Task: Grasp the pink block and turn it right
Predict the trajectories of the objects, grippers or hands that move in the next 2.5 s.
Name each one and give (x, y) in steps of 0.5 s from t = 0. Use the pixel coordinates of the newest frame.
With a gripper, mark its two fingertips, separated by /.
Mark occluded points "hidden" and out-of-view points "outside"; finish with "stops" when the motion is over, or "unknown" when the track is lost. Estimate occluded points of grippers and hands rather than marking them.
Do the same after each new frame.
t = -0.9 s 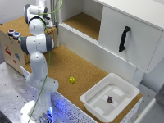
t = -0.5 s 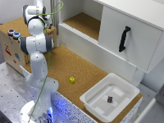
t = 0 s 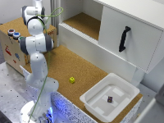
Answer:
gripper: (41, 29)/(38, 28) (42, 30)/(39, 28) (43, 29)/(36, 26) (43, 30)/(36, 28) (46, 36)/(39, 33) (48, 40)/(41, 36)

